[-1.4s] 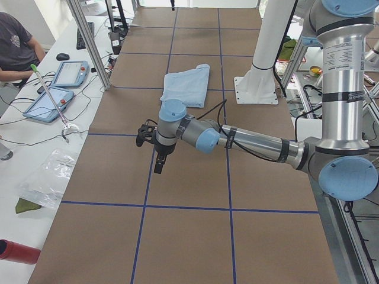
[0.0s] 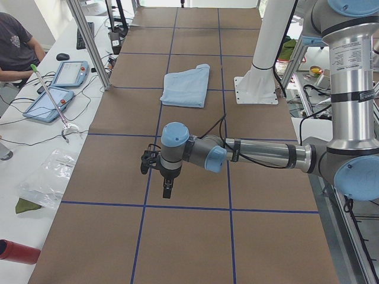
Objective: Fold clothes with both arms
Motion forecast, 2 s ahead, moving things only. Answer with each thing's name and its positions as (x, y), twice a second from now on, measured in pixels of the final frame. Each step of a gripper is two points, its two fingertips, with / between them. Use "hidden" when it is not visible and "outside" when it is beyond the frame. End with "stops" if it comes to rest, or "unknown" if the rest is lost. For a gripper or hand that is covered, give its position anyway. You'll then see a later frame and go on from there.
robot's left gripper: (166, 196)/(169, 177) (168, 204)/(172, 184) (171, 207)/(175, 186) stops

